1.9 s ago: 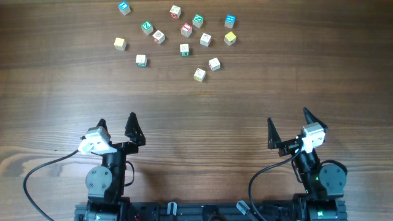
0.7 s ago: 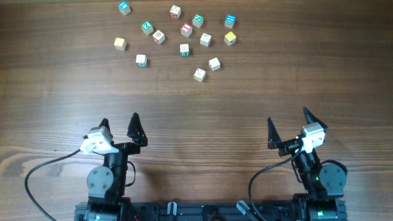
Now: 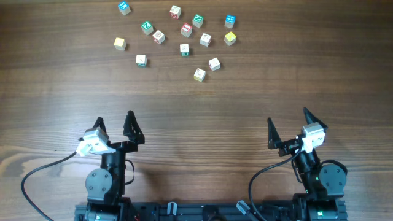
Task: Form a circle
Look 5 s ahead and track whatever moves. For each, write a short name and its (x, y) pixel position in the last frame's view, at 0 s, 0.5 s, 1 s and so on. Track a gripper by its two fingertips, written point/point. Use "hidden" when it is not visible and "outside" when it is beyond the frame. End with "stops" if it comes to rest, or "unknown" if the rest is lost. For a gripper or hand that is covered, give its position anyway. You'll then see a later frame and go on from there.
robot's left gripper: (101, 118)/(130, 111) (107, 119)/(135, 114) (113, 118)/(141, 115) (101, 63)/(138, 53) (140, 31)/(165, 25) (138, 27)/(154, 19) (143, 31)/(152, 27) (144, 27)/(148, 25) (107, 57)/(115, 53) (163, 103)/(169, 102) (168, 99)/(175, 97)

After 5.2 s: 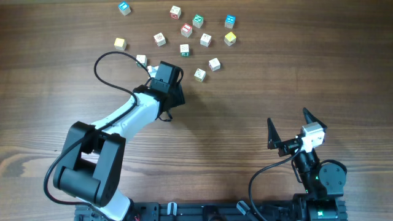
robot's left gripper: (162, 98)/(178, 94) (165, 94)/(172, 92) (162, 94)/(173, 89) (163, 92)/(171, 88) (163, 94)/(170, 91) (157, 93)/(173, 86) (150, 36)/(172, 29) (169, 55)/(187, 53) (178, 40)/(194, 38) (182, 48)/(190, 47) (175, 51)/(181, 50)

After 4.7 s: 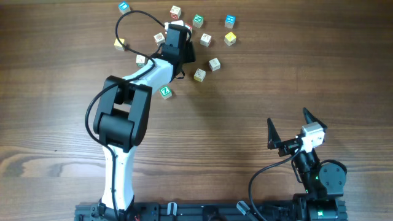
white block with green side: hidden hidden (155, 90) (153, 120) hidden hidden hidden hidden hidden hidden hidden
robot's left gripper: (183, 47)/(189, 47) (171, 74)/(178, 73) (143, 82)/(149, 80) (153, 120)/(160, 118) (153, 121)/(169, 116) (159, 116)/(167, 113) (158, 113)/(169, 110) (159, 113)/(168, 110) (157, 109)/(168, 106) stops

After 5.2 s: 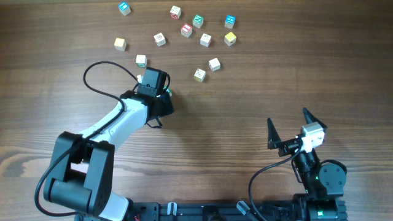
white block with yellow side: (200, 75) (200, 75) (200, 75) (200, 75) (200, 75) (200, 75) (200, 75) (200, 75) (193, 83) (184, 93) (181, 93)
robot's left gripper: (158, 108)/(167, 106) (158, 109)/(169, 106) (160, 109)/(168, 107) (150, 98)/(173, 90) (81, 97)/(101, 75) stops
robot's right gripper: (269, 119)/(302, 109) (269, 119)/(302, 109) (269, 119)/(302, 109) (269, 119)/(302, 109) (270, 118)/(302, 109) (280, 71)/(313, 63) (204, 50)/(229, 48) (192, 74)/(210, 74) (197, 71)/(207, 73) (179, 90)/(188, 92) (178, 86)/(187, 89)

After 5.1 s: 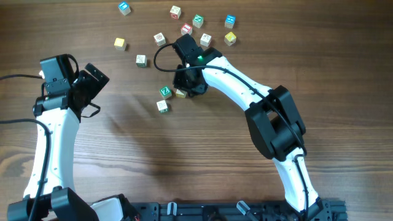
robot's right gripper: (178, 86)/(187, 89) (178, 88)/(186, 91) (176, 88)/(187, 92) (174, 88)/(186, 94) (170, 86)/(182, 93) (174, 73)/(188, 79) (205, 59)/(227, 54) (207, 59)/(224, 53) (214, 67)/(222, 64) (194, 91)/(204, 85) (208, 65)/(228, 54)

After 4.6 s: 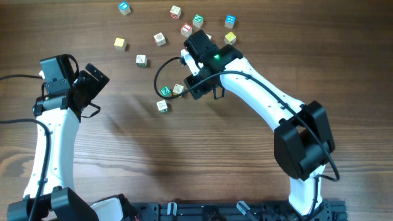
robot's right gripper: (192, 90)/(206, 81) (210, 66)/(229, 55) (219, 66)/(225, 62) (183, 120)/(188, 115) (177, 112)/(187, 100) (182, 124)/(198, 116) (173, 105)/(194, 102) (174, 54)/(174, 54) (176, 73)/(176, 73) (183, 83)/(184, 83) (190, 76)/(190, 76)

